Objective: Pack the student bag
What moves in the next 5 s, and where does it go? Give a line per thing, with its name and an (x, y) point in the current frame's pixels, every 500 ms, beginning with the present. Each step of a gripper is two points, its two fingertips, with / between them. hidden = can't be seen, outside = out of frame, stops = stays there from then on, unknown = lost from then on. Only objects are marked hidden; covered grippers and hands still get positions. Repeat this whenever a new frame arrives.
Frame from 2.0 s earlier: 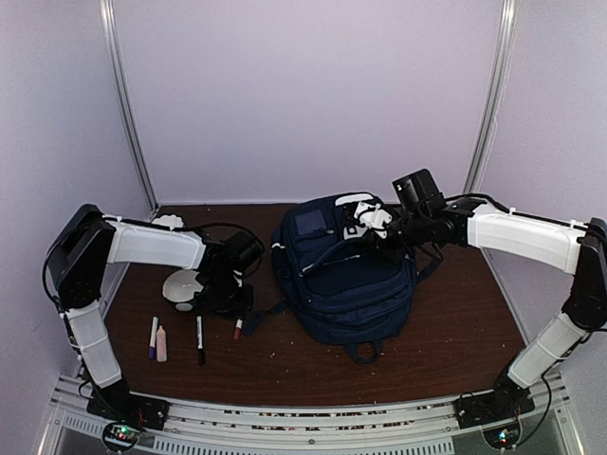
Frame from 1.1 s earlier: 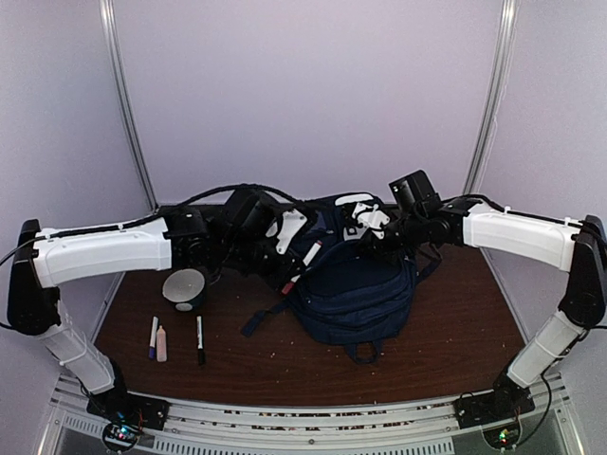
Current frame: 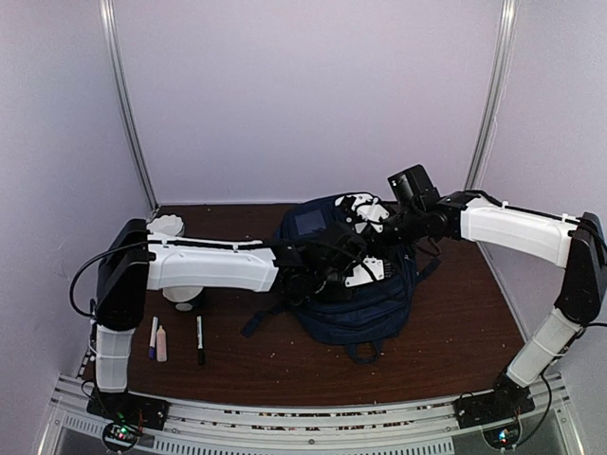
white marker with black cap: (200, 340) (200, 340) (200, 340) (200, 340) (200, 340) (200, 340) (200, 340) (200, 340) (209, 339) (230, 341) (253, 346)
robot's left gripper: (349, 269)/(349, 273) (354, 262)/(354, 265) (353, 254)/(354, 265) (345, 259)/(346, 270) (330, 258)/(334, 271) (225, 261)/(242, 274) (181, 301)/(198, 303) (190, 335)/(205, 335) (200, 339)/(211, 339) (232, 336)/(235, 336) (252, 341)/(262, 350)

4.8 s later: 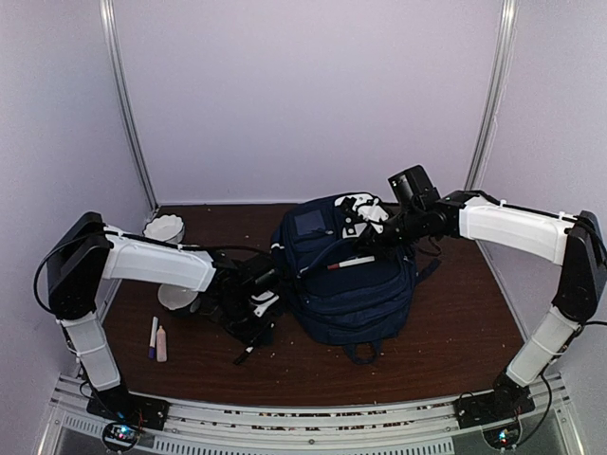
white marker with black cap: (253, 346) (252, 346) (251, 346) (248, 336) (263, 294) (328, 264) (361, 276) hidden hidden hidden hidden
robot's left gripper: (253, 342)/(259, 345) (244, 343)/(253, 352) (249, 340)/(255, 346) (244, 340)/(247, 342) (260, 287)/(263, 289) (333, 265)/(335, 268) (357, 275)/(358, 279) (355, 271)/(355, 275) (357, 262)/(357, 273) (356, 259)/(356, 274) (359, 261)/(360, 279)

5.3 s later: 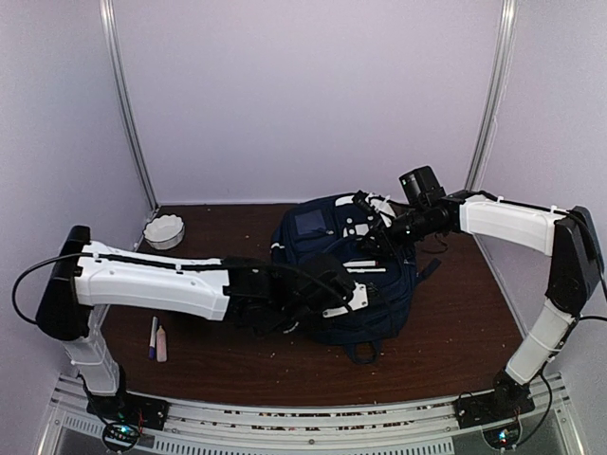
pink highlighter: (161, 344) (161, 344) (161, 344) (161, 344) (161, 344) (162, 344) (162, 344) (163, 344) (174, 342) (205, 338) (255, 305)
robot's left gripper: (324, 284)/(328, 303) (225, 295)/(238, 307) (181, 307)/(198, 311) (165, 329)/(181, 327) (159, 343)/(177, 341) (149, 344)/(185, 341) (151, 341)/(184, 337) (157, 346)/(185, 342) (163, 346)/(181, 343) (190, 344)/(199, 345) (262, 297)/(269, 302)

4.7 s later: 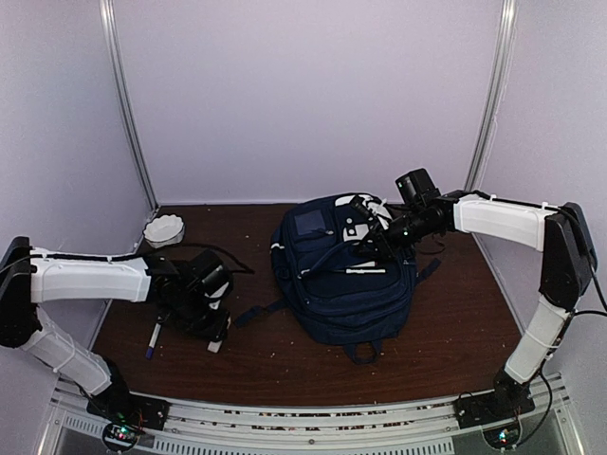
pink highlighter: (219, 336) hidden hidden hidden hidden hidden hidden hidden (349, 275) stops
robot's left gripper: (216, 333)/(225, 336) (299, 281)/(305, 289) (351, 282)/(352, 292) (351, 276)/(351, 286) (349, 261)/(350, 276) (347, 255)/(348, 278) (335, 256)/(339, 280) (246, 232)/(267, 261) (135, 248)/(169, 256) (140, 311)/(161, 310) (144, 334)/(166, 329)

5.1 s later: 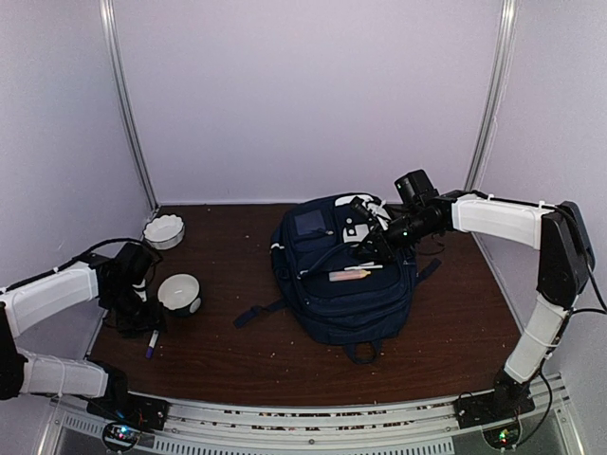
white marker with purple cap: (155, 337) (155, 337) (160, 338) (183, 338) (228, 329) (285, 304) (313, 289) hidden hidden hidden hidden
robot's left gripper: (142, 335)/(165, 329) (150, 343)/(166, 338) (159, 340)/(163, 339) (176, 349)/(179, 347) (228, 331)/(232, 330) (284, 306)/(288, 307) (332, 291)/(333, 294) (346, 287)/(347, 290) (352, 278)/(352, 286) (348, 271)/(350, 289) (319, 275)/(323, 297)
robot's right gripper: (354, 254)/(355, 253) (354, 254)/(355, 253) (354, 254)/(356, 253) (354, 254)/(356, 253) (354, 254)/(355, 253) (354, 254)/(355, 253) (354, 253)/(355, 252) (354, 252)/(355, 252) (354, 252)/(355, 252) (354, 252)/(355, 250) (354, 267)/(356, 259)

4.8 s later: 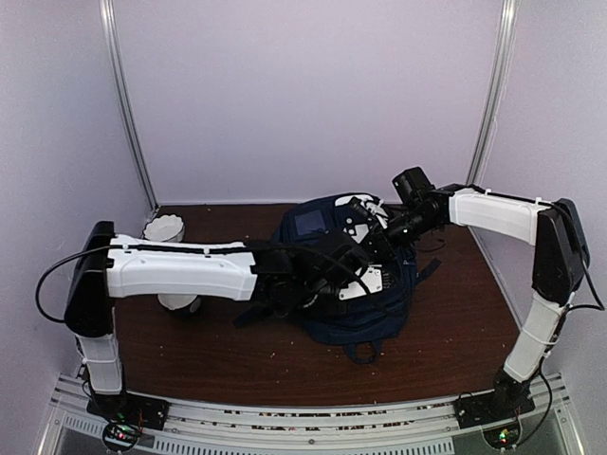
robot's left gripper: (341, 273)/(344, 293) (285, 269)/(292, 285) (280, 267)/(284, 281) (298, 275)/(299, 288) (299, 277)/(299, 292) (300, 285)/(299, 296) (293, 294)/(293, 304) (297, 278)/(298, 291) (298, 282)/(297, 289) (291, 293)/(291, 295) (311, 317)/(311, 318)
robot's right gripper: (353, 257)/(356, 253) (357, 287)/(355, 273) (359, 291)/(357, 279) (361, 286)/(360, 274) (359, 289)/(360, 279) (358, 289)/(360, 280) (358, 289)/(359, 280) (357, 289)/(359, 280) (356, 289)/(358, 281) stops

